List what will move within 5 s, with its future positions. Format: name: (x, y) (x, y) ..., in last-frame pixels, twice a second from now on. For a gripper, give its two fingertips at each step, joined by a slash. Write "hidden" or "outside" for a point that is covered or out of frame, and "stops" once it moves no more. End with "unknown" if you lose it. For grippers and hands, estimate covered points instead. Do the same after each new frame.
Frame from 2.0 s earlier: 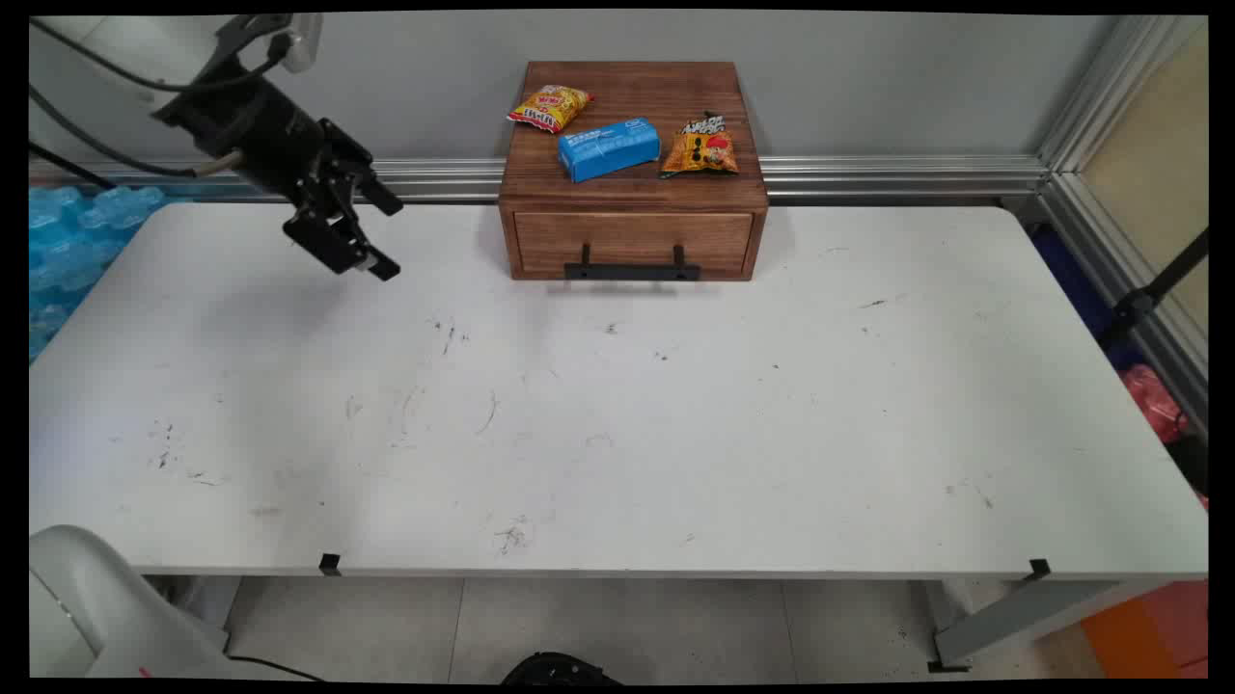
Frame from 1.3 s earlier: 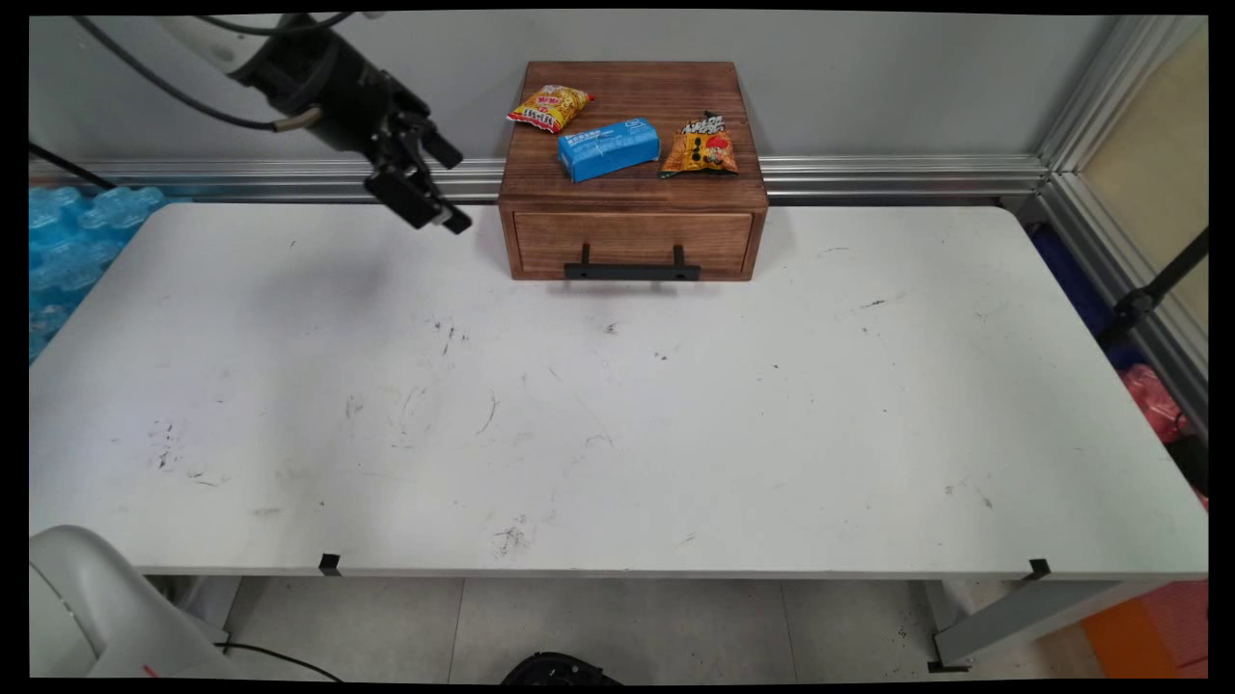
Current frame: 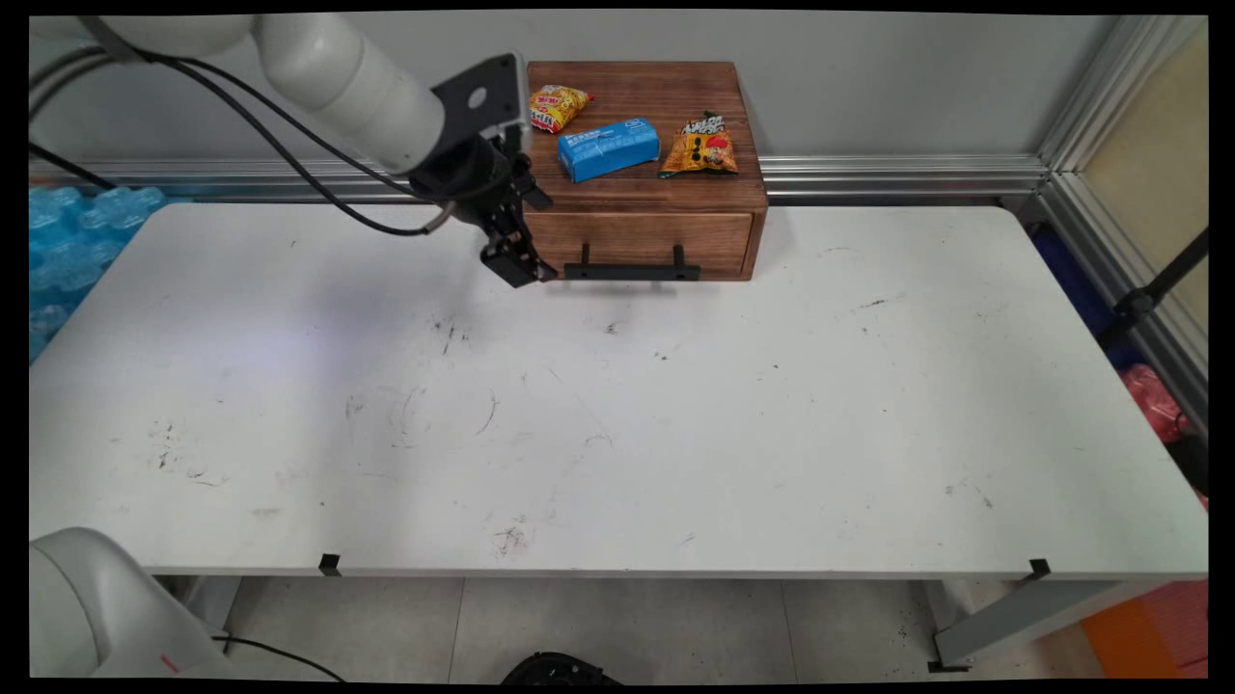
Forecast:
black robot gripper: (548, 204)/(554, 276) (564, 222)/(572, 290) (583, 236)/(592, 301) (603, 249)/(612, 312) (620, 260)/(630, 322) (625, 262)/(637, 324) (625, 264)/(637, 326) (623, 268)/(635, 331) (623, 272)/(635, 337) (627, 279)/(640, 345) (630, 288)/(644, 353)

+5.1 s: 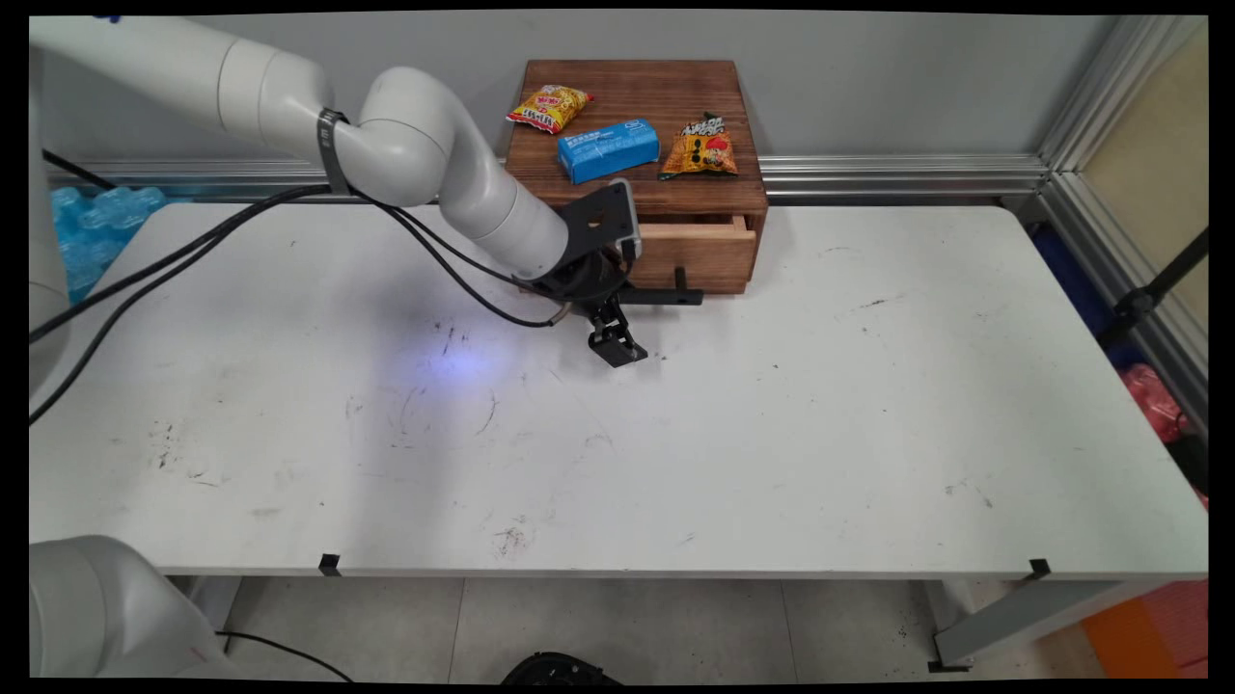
wooden drawer with black handle: (633, 193) (634, 204) (634, 216) (635, 228) (636, 243) (636, 257) (637, 271) (638, 283) (639, 295) (641, 308) (641, 317)
black robot gripper: (631, 289)/(645, 355) (631, 304)/(644, 371) (631, 318)/(643, 386) (631, 333)/(642, 403) (629, 351)/(638, 424) (628, 369)/(633, 444) (627, 386)/(631, 464) (627, 401)/(631, 481) (627, 416)/(631, 499) (624, 429)/(626, 516) (620, 443)/(620, 532)

